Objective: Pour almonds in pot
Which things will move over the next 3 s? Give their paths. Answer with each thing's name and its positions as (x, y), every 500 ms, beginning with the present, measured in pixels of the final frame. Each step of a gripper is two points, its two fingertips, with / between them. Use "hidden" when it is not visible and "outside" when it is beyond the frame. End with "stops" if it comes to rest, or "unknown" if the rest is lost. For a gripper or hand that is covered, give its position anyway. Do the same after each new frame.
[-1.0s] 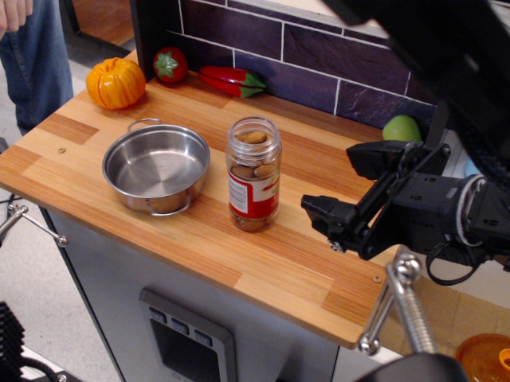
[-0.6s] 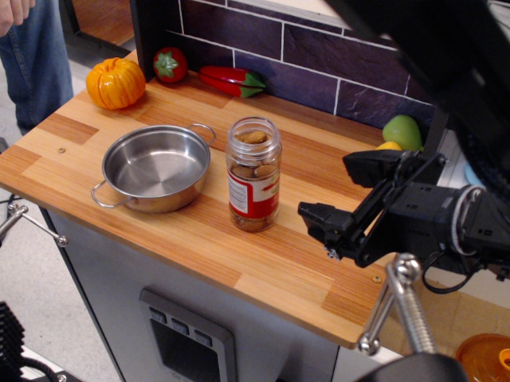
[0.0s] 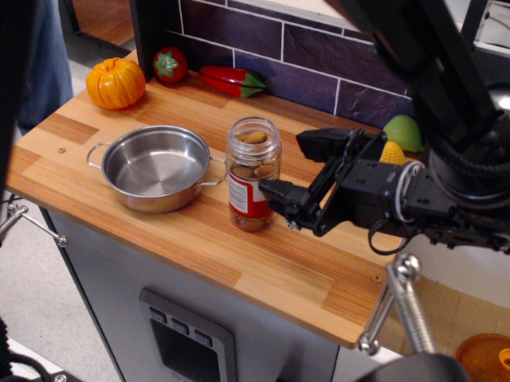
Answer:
almond jar with red label: (253, 176) (252, 173) (243, 162) (227, 154) (225, 127) (223, 122) (234, 107)
black robot gripper: (260, 185)/(297, 138) (249, 190)/(286, 143) (224, 178)/(258, 134) (205, 165)/(240, 124) (202, 140)/(236, 99) (190, 138)/(225, 99) (191, 127)/(222, 90)

